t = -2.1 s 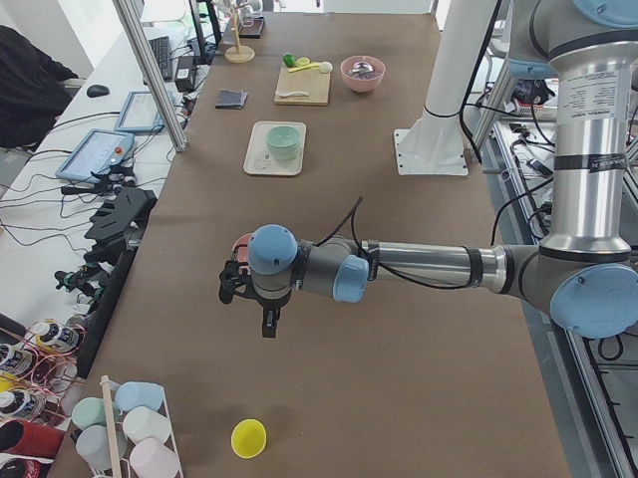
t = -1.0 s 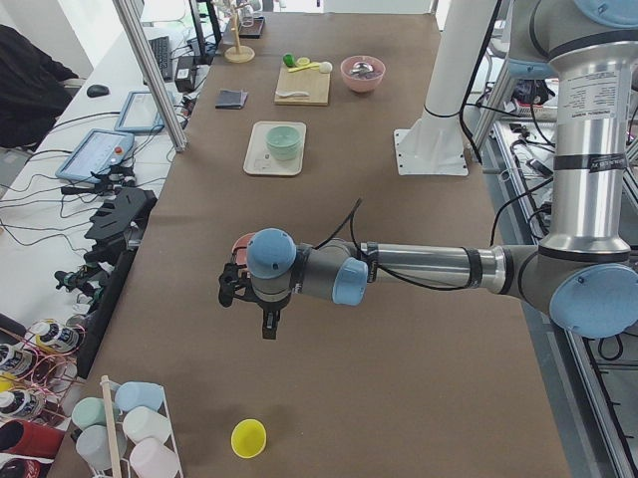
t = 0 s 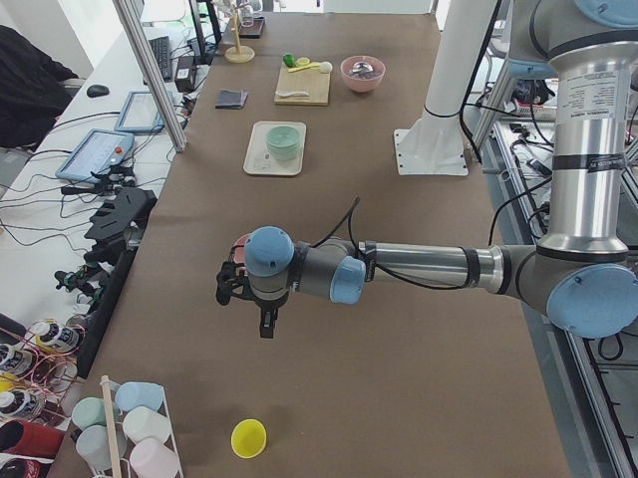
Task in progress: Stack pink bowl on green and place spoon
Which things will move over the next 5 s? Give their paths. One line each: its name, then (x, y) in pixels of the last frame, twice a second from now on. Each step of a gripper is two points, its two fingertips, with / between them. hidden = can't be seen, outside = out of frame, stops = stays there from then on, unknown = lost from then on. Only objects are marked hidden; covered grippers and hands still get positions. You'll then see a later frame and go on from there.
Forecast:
robot's left gripper: (269, 328)/(274, 293) (268, 327)/(273, 292) (264, 322)/(271, 287) (263, 321)/(270, 286) (261, 319)/(267, 284) (243, 298)/(249, 264) (236, 279)/(243, 250) (246, 284)/(251, 259) (252, 276)/(255, 265) (257, 264)/(258, 263) (248, 230)/(248, 228)
robot's right gripper: (319, 8)/outside (318, 8)/outside (318, 8)/(317, 0) (317, 8)/(316, 0) (317, 8)/(316, 0) (317, 9)/(316, 1) (317, 9)/(316, 1) (317, 9)/(316, 1) (317, 9)/(316, 1) (316, 8)/(314, 0) (305, 18)/(304, 12)

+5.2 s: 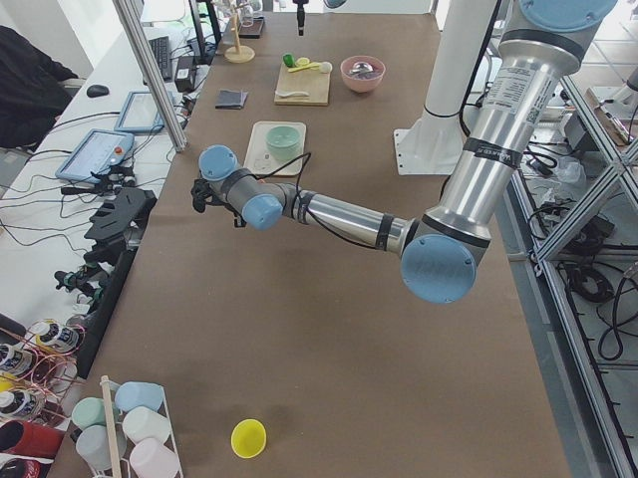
small pink bowl: hidden hidden hidden (256, 139) (257, 138) (258, 136) (260, 131) (263, 127) (266, 121) (268, 114) (273, 115)
white spoon: (291, 95) (291, 95) (291, 95) (291, 95) (291, 95) (291, 95) (291, 95) (291, 95) (286, 83) (279, 70) (277, 59)
robot's left gripper: (246, 217)/(246, 216) (244, 212)/(244, 211) (241, 191)/(241, 190) (256, 161)/(256, 160) (262, 151)/(261, 150) (262, 151)/(262, 150) (265, 145)/(265, 144) (268, 142)/(267, 141) (268, 139)/(268, 138) (271, 129)/(271, 128) (281, 116)/(280, 116)
robot's right gripper: (300, 36)/(300, 30) (296, 77)/(296, 68) (296, 90)/(296, 80) (299, 97)/(299, 86) (297, 99)/(297, 90) (295, 99)/(294, 91) (294, 99)/(294, 92) (294, 97)/(293, 93) (288, 90)/(288, 88) (279, 73)/(280, 71) (276, 53)/(277, 52)

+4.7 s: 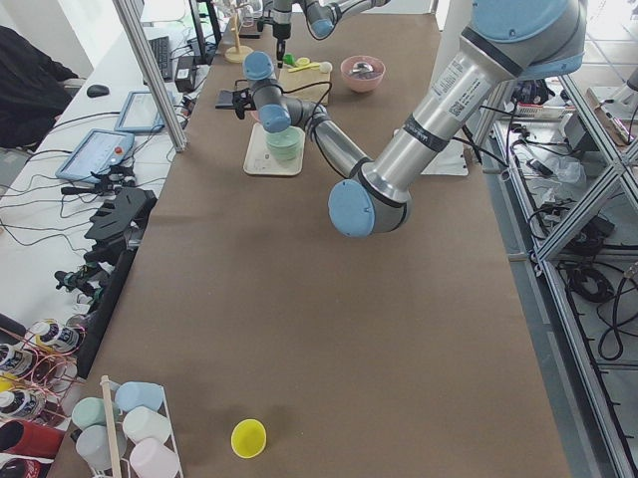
small pink bowl: (269, 112) (276, 117) (282, 122) (282, 128) (282, 133) stops
white spoon: (277, 65) (276, 56) (275, 47) (276, 47) (276, 48) (276, 47) (275, 47) (273, 49) (272, 63) (278, 90) (283, 104)
robot's left gripper: (274, 124)/(274, 123) (283, 117)/(282, 116) (283, 136)/(283, 135) (280, 142)/(280, 142) (279, 143)/(280, 142) (281, 141)/(281, 140) (282, 143)/(282, 141) (278, 149)/(280, 133) (258, 150)/(260, 127) (244, 171)/(246, 146) (244, 175)/(246, 150)
robot's right gripper: (277, 64)/(277, 63) (277, 51)/(277, 50) (278, 50)/(278, 49) (278, 51)/(279, 49) (278, 51)/(279, 50) (278, 51)/(279, 50) (278, 51)/(279, 50) (276, 51)/(277, 50) (270, 66)/(270, 65) (286, 100)/(286, 99) (294, 117)/(294, 116)

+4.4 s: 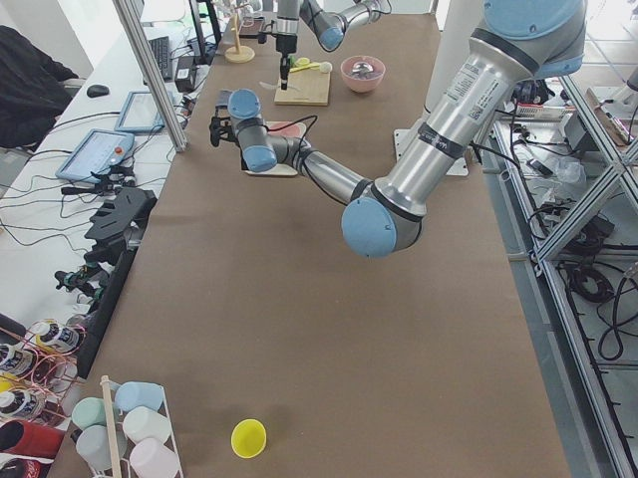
white spoon: (277, 87) (282, 101) (287, 115) (291, 130) stops
robot's left gripper: (245, 168)/(246, 144) (244, 174)/(245, 150) (244, 176)/(246, 151) (244, 174)/(245, 150) (242, 172)/(244, 148) (233, 168)/(235, 143) (222, 186)/(223, 159) (194, 264)/(199, 233) (229, 330)/(235, 294) (275, 345)/(276, 308) (261, 333)/(262, 297)
robot's right gripper: (282, 94)/(282, 93) (294, 115)/(294, 114) (292, 125)/(292, 123) (288, 124)/(289, 118) (273, 105)/(276, 97) (263, 60)/(264, 53) (270, 35)/(270, 28) (282, 27)/(281, 18) (295, 25)/(293, 14) (306, 22)/(306, 12) (306, 21)/(306, 11)

